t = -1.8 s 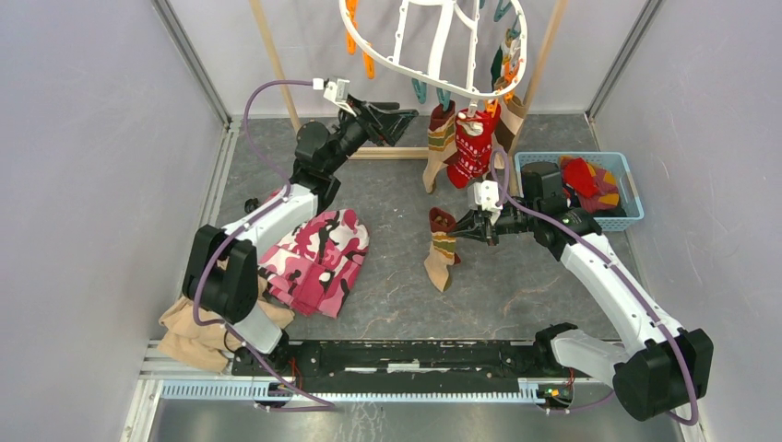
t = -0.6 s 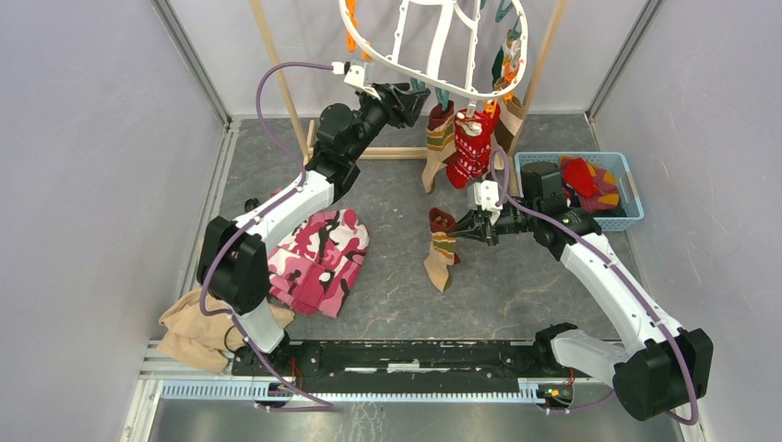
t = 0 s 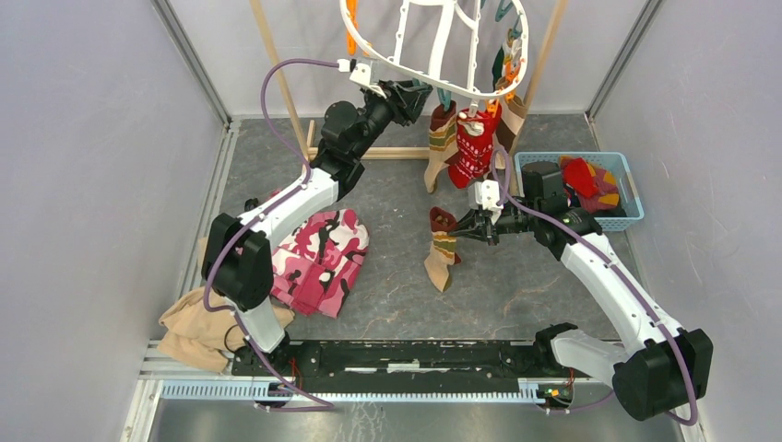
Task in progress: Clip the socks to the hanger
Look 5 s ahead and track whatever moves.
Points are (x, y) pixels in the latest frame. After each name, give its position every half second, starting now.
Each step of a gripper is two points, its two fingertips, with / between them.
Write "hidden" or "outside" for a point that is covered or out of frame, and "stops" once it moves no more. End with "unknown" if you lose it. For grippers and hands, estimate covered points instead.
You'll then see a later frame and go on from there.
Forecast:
tan striped sock with maroon cuff: (441, 248) (441, 248) (441, 247) (441, 244) (433, 201) (434, 175) (429, 168) (422, 168) (424, 163) (436, 154) (433, 153)
robot's right gripper: (448, 231)/(448, 231) (448, 231)/(448, 231) (448, 231)/(448, 231) (448, 227)/(448, 227) (442, 181)/(442, 181) (439, 151)/(439, 151) (433, 142)/(433, 142) (423, 146)/(423, 146) (429, 138)/(429, 138) (442, 128)/(442, 128) (440, 128)/(440, 128)

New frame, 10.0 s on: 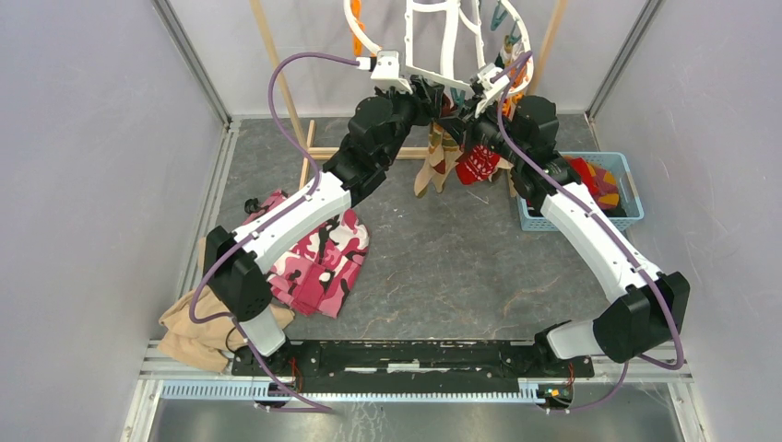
tan striped sock with maroon cuff: (433, 150) (438, 152) (435, 145) (422, 133) (414, 130) (406, 124) (405, 123) (410, 128) (414, 130) (419, 134) (424, 135)
robot's left gripper: (424, 84)/(442, 84) (402, 96)/(433, 98) (387, 129)/(414, 138) (401, 133)/(386, 151) (378, 123)/(349, 156) (375, 115)/(343, 149) (370, 115)/(338, 149) (371, 115)/(340, 150) (371, 115)/(340, 150) (375, 116)/(344, 151) (417, 131)/(425, 159)
robot's right gripper: (441, 117)/(441, 117) (447, 124)/(447, 124) (451, 149)/(475, 125) (480, 197)/(502, 167) (488, 201)/(509, 172) (489, 202)/(510, 172) stops

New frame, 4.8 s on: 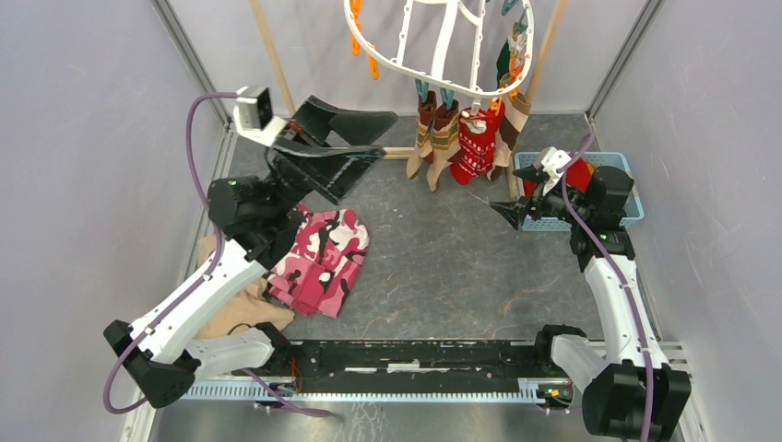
red sock with white pompom: (544, 192) (544, 192) (544, 192) (544, 192) (542, 187) (536, 175) (530, 163) (506, 177) (454, 234) (439, 248) (428, 242)
robot's left gripper: (396, 115)/(386, 145) (395, 165)/(422, 186) (360, 170)/(391, 191) (356, 168)/(387, 188) (358, 169)/(388, 189) (359, 170)/(389, 191) (363, 172)/(391, 194) (392, 186)/(411, 219) (437, 209)/(451, 246) (440, 213)/(457, 239) (439, 225)/(439, 225)
robot's right gripper: (492, 202)/(513, 172) (511, 190)/(540, 168) (542, 175)/(574, 167) (558, 179)/(578, 176) (568, 186)/(568, 186) (592, 158)/(592, 158) (603, 130)/(603, 130) (524, 162)/(524, 162) (471, 206)/(471, 206) (455, 217)/(455, 217) (451, 227)/(453, 211)

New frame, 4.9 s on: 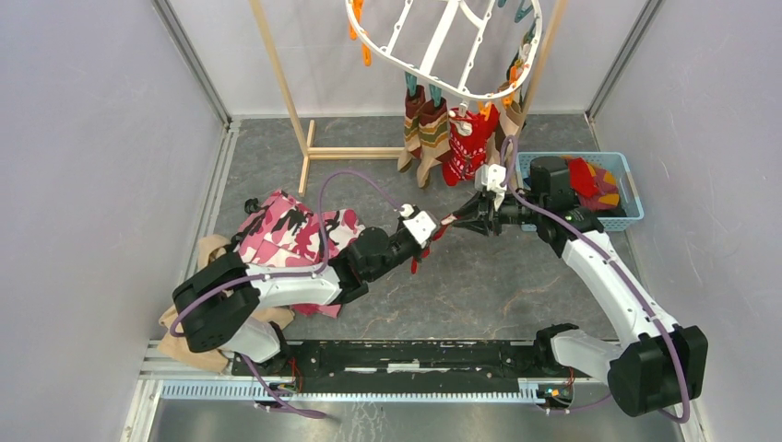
red sock with white pompom: (429, 243) (425, 232) (426, 227) (433, 229) (440, 233) (444, 258) (439, 269) (429, 259) (414, 252) (422, 249) (424, 249)
robot's left gripper: (443, 224)/(443, 224) (415, 225)/(415, 225) (429, 224)/(429, 224) (429, 232)/(439, 238) (406, 237)/(423, 267) (415, 239)/(425, 269) (436, 248)/(437, 273) (428, 257)/(428, 257) (409, 239)/(409, 239) (418, 233)/(418, 233) (412, 227)/(418, 234)
robot's right gripper: (451, 223)/(453, 214) (444, 227)/(452, 207) (432, 222)/(442, 212) (437, 218)/(437, 218) (443, 230)/(443, 230) (448, 268)/(448, 268) (445, 277)/(445, 277) (442, 259)/(442, 258) (434, 257)/(431, 232) (427, 245)/(428, 229) (428, 238)/(428, 237)

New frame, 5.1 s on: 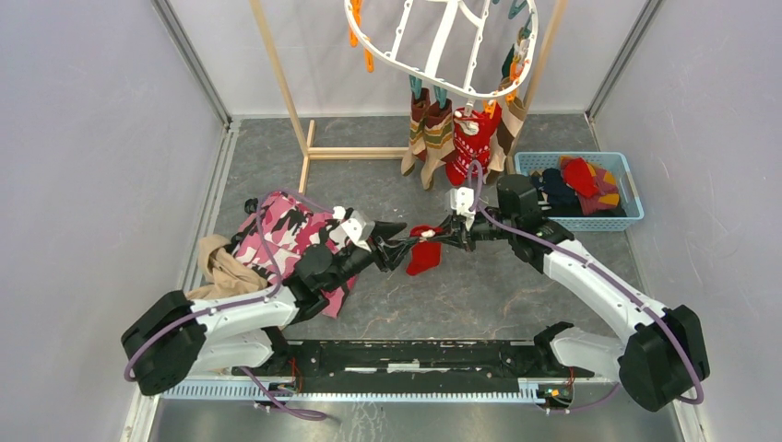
red sock with white pompom: (424, 249) (424, 257) (420, 247) (422, 224) (424, 209) (428, 209) (441, 210) (447, 206) (450, 202) (442, 193) (431, 182)
robot's left gripper: (407, 224)/(418, 236) (414, 238)/(422, 256) (420, 235)/(420, 235) (413, 195)/(413, 195) (413, 188)/(413, 188) (413, 185)/(413, 185) (366, 171)/(383, 186) (318, 136)/(337, 139) (332, 125)/(345, 128) (322, 125)/(335, 130) (315, 139)/(330, 144)
robot's right gripper: (427, 237)/(427, 237) (427, 246)/(427, 246) (428, 256)/(425, 235) (419, 221)/(418, 188) (417, 203)/(417, 185) (417, 189)/(417, 189) (435, 193)/(435, 193) (442, 189)/(442, 189) (450, 176)/(450, 176) (387, 155)/(387, 155) (402, 142)/(402, 142)

